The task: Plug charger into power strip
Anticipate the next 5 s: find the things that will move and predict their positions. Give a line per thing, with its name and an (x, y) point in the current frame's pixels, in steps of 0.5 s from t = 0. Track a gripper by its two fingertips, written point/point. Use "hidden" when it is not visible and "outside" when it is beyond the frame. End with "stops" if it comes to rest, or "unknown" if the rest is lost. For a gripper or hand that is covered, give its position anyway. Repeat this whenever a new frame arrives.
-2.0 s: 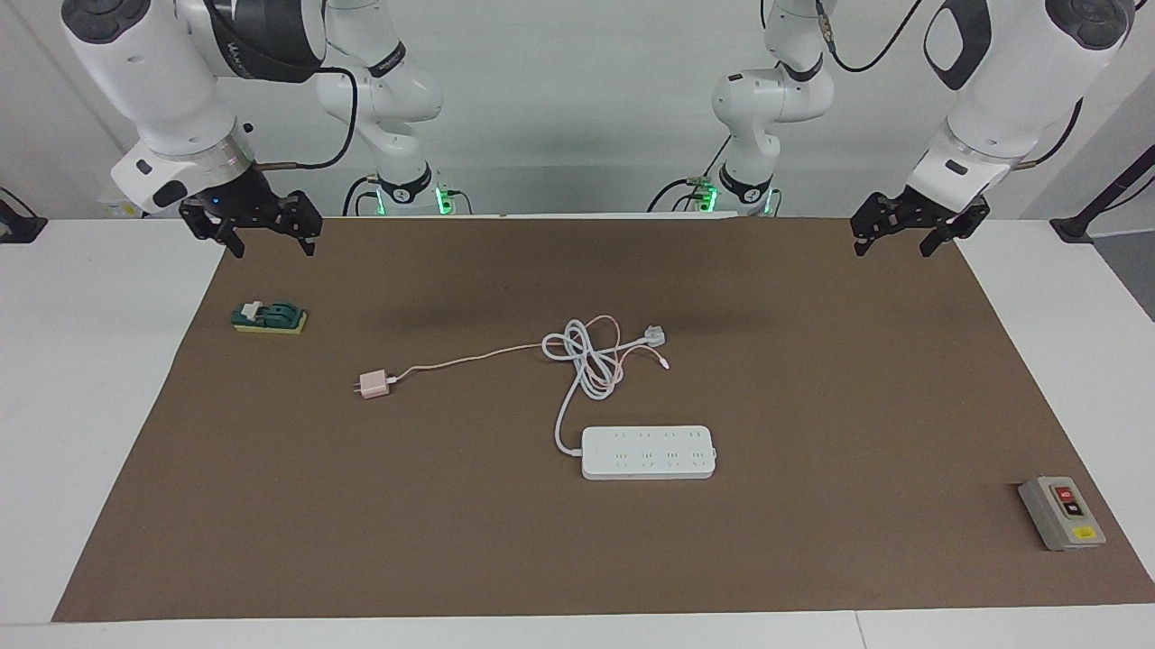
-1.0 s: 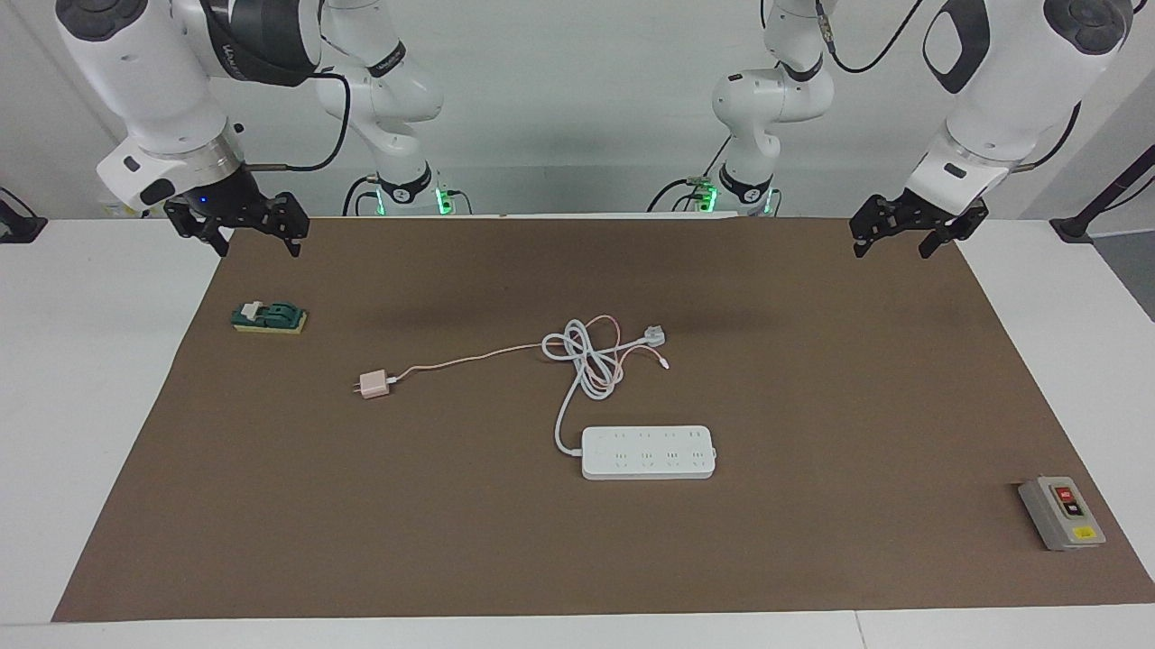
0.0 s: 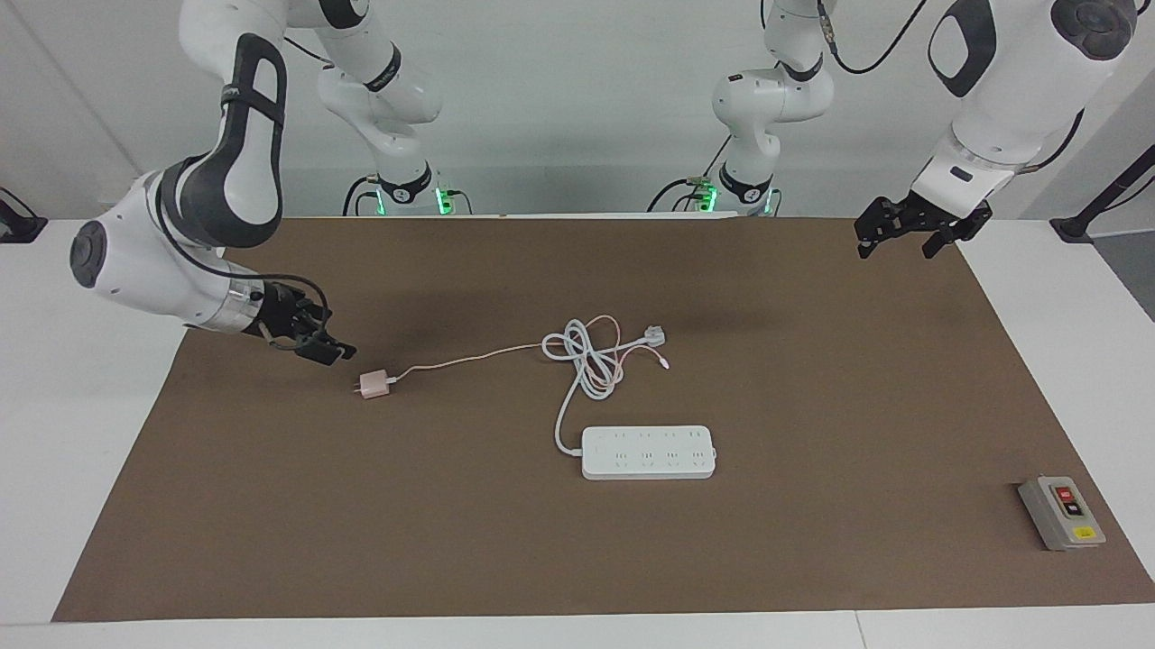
pink charger with cable: (374, 384) (374, 384) (374, 384) (374, 385) (374, 385) (407, 373) (482, 346) (555, 329) (626, 319) (657, 317) (662, 316)
robot's left gripper: (866, 253)/(925, 252) (869, 251)/(929, 250) (861, 249)/(920, 250) (813, 246)/(863, 252) (783, 250)/(820, 255) (759, 242)/(779, 245) (743, 258)/(752, 279) (742, 271)/(738, 304) (726, 297)/(718, 339) (698, 307)/(695, 353) (688, 303)/(682, 344)
robot's right gripper: (328, 317)/(351, 351) (355, 359)/(361, 402) (367, 366)/(371, 409) (378, 372)/(381, 405) (379, 380)/(381, 400) (393, 370)/(396, 392) (479, 332)/(484, 357) (575, 323)/(580, 347) (635, 314)/(640, 338) (655, 313)/(659, 337) (661, 309)/(665, 333)

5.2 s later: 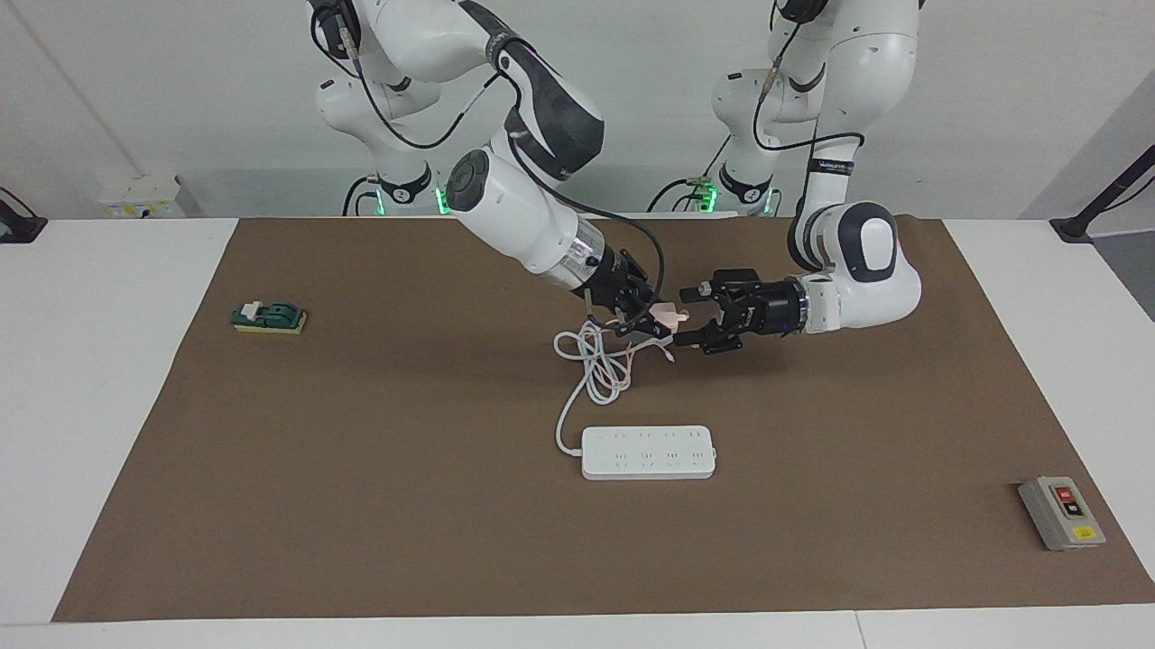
pink charger with cable: (664, 315) (664, 315) (664, 316) (664, 318) (662, 320) (693, 324) (747, 329) (781, 339) (784, 356) (755, 379) (733, 397)
robot's left gripper: (685, 298)/(677, 339) (677, 292)/(668, 330) (671, 294)/(663, 329) (665, 311)/(662, 328) (665, 314)/(663, 326) (687, 320)/(687, 332) (755, 317)/(758, 331) (796, 323)/(805, 336) (780, 346)/(792, 359) (752, 369)/(764, 383) (738, 393)/(746, 407)
robot's right gripper: (661, 309)/(665, 333) (661, 310)/(665, 334) (661, 310)/(665, 334) (660, 311)/(664, 335) (660, 312)/(664, 336) (648, 301)/(654, 350) (599, 313)/(597, 367) (547, 307)/(540, 364) (447, 293)/(448, 344) (370, 274)/(401, 305) (275, 276)/(335, 287)

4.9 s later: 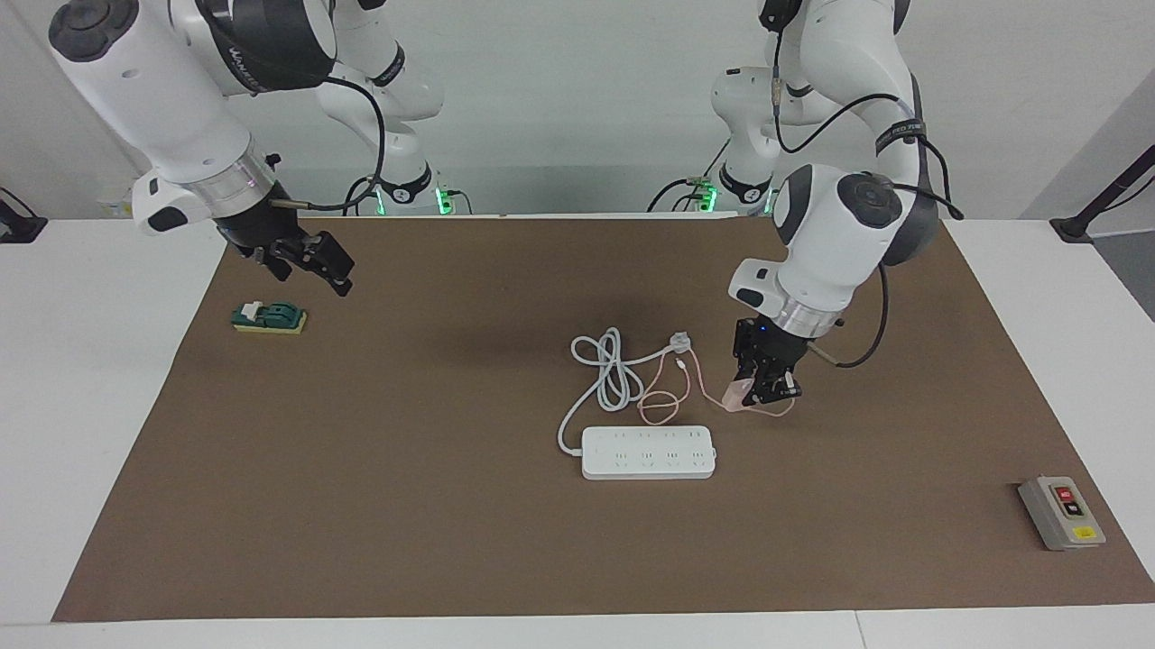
pink charger with cable: (738, 393) (717, 410) (705, 416) (701, 426) stops
robot's left gripper: (741, 386)/(749, 400) (720, 406)/(726, 420) (712, 410)/(717, 425) (705, 421)/(710, 435) (700, 421)/(704, 435) stops
robot's right gripper: (290, 275)/(345, 290) (238, 271)/(306, 273) (224, 269)/(293, 268) (218, 259)/(286, 256) (225, 232)/(293, 230) (240, 235)/(305, 233) (230, 238)/(295, 237) stops

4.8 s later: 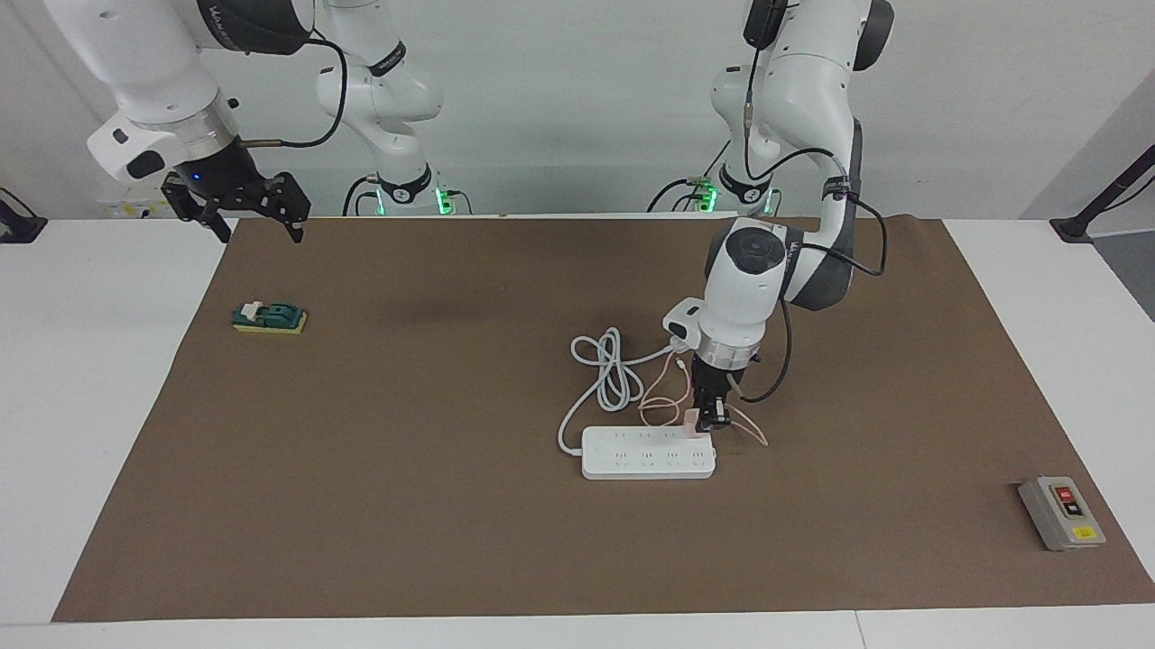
robot's left gripper: (698, 416)/(702, 429) (698, 416)/(702, 429) (698, 417)/(701, 431) (699, 421)/(703, 436) (698, 422)/(702, 436) (685, 399)/(694, 444) (689, 352)/(711, 401) (738, 296)/(778, 341) (791, 249)/(847, 283) (803, 247)/(864, 256) (807, 238)/(866, 235)

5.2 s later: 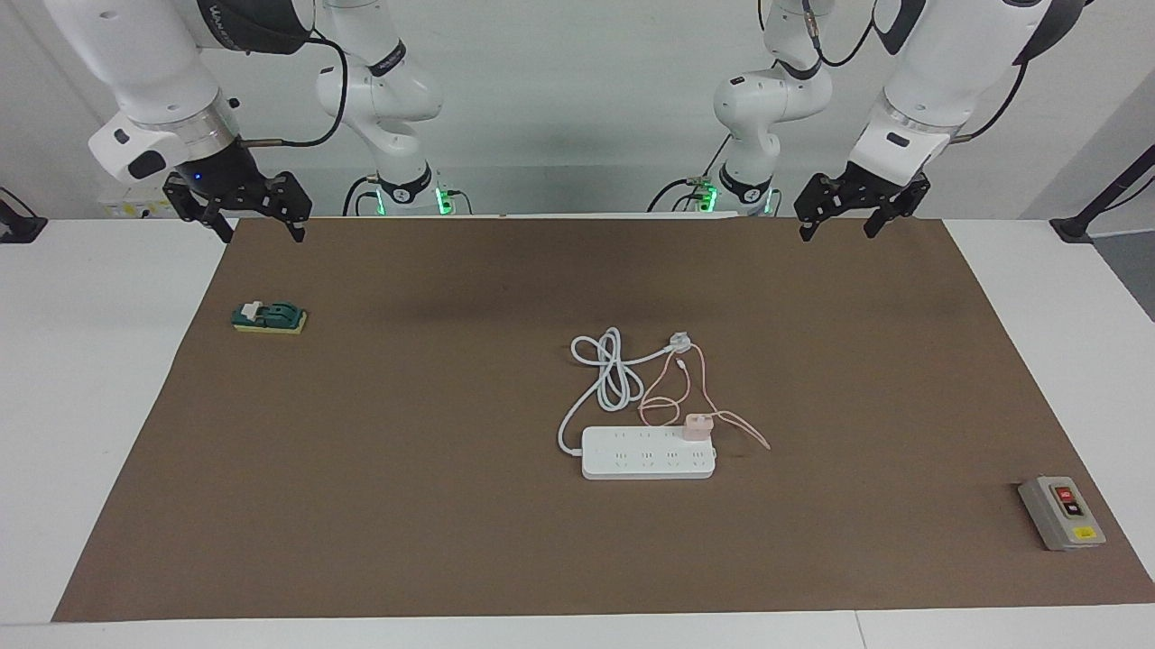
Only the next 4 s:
robot's left gripper: (809, 236)/(868, 232) (816, 235)/(874, 229) (816, 230)/(873, 225) (832, 231)/(889, 224) (834, 238)/(889, 230) (839, 239)/(893, 230) stops

